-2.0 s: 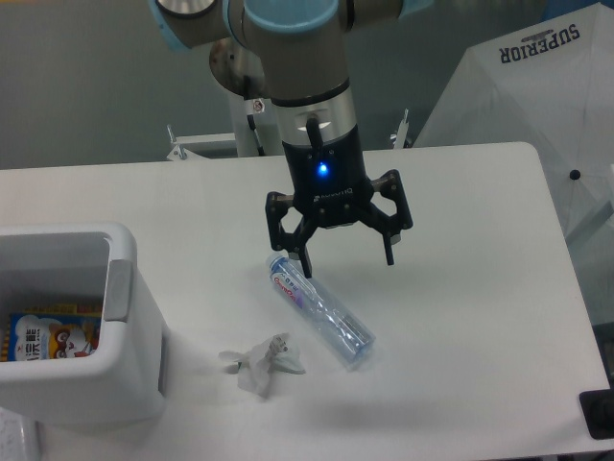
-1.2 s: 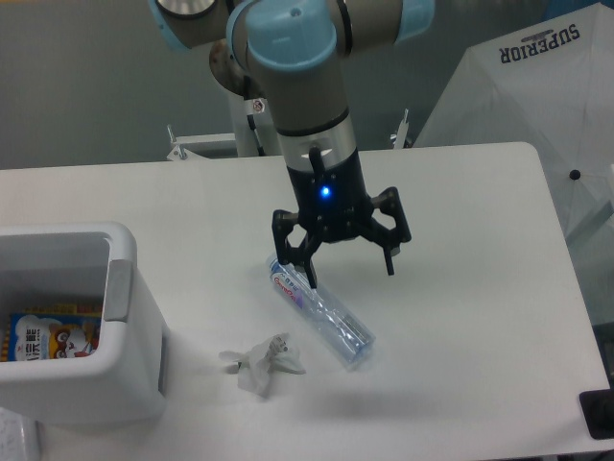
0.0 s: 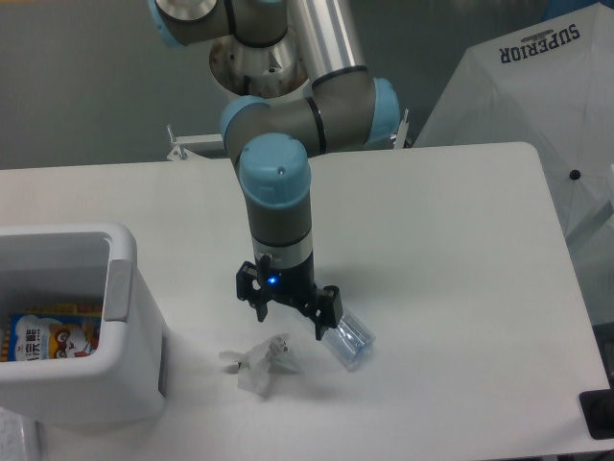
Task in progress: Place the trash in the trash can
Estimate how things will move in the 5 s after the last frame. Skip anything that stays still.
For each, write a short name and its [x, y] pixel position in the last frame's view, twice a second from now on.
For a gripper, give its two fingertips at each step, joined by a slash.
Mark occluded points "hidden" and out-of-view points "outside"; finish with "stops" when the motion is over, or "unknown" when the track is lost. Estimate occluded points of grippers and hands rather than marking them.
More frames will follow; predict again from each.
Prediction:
crumpled white wrapper: [262, 364] [262, 364] [262, 364] [274, 373] [291, 381] [284, 401] [249, 399] [154, 350] [55, 309] [36, 309] hidden
gripper: [326, 331]/[273, 315] [306, 355]/[257, 335] [299, 363]/[251, 345] [281, 360]/[268, 355] [277, 359]/[277, 359] [279, 406]/[279, 406] [263, 361]/[259, 361] [162, 304]/[159, 304] [57, 267]/[53, 266] [31, 272]/[3, 262] [76, 277]/outside

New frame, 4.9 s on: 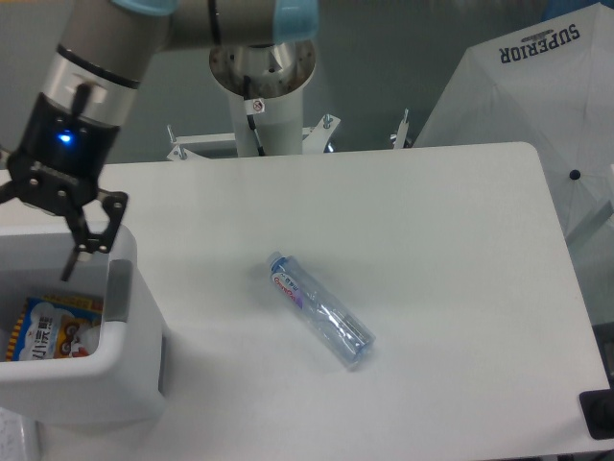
gripper: [63, 275]/outside [194, 307]/[107, 292] [313, 336]/[244, 343] [365, 348]/[310, 369] [397, 326]/[350, 354] [407, 313]/[364, 345] [397, 311]/[356, 342] [390, 318]/[351, 348] [386, 321]/[347, 350] [382, 323]/[343, 352] [381, 325]/[344, 353]

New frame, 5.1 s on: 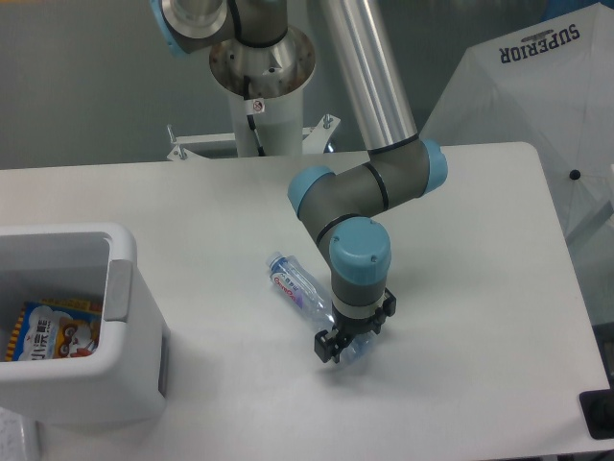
clear plastic bottle: [321, 310] [321, 310] [321, 310] [321, 310] [323, 307] [324, 307] [323, 305] [312, 295] [265, 282] [147, 275] [17, 279]
gripper: [381, 325]/[344, 353] [379, 327]/[345, 353] [378, 328]/[346, 352] [377, 329]/[346, 352] [374, 331]/[346, 351] [372, 331]/[346, 350] [378, 327]/[351, 347] [369, 320]/[338, 335] [340, 305]/[290, 314] [189, 301]/[124, 299] [28, 341]/outside

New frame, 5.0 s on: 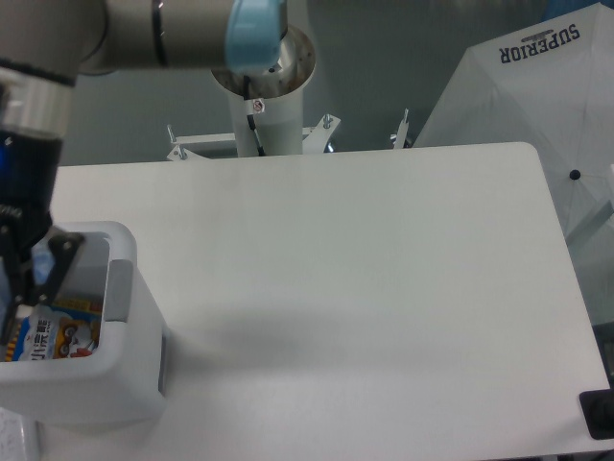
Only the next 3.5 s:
clear plastic bottle: [17, 279] [10, 293] [8, 302] [10, 314] [19, 313] [36, 324] [63, 340] [75, 348]
gripper: [28, 341]/outside [18, 353]/outside [24, 348]/outside [36, 330]/outside [52, 318]/outside [64, 321]/[7, 311] [75, 313]/outside [158, 283]/[64, 275]

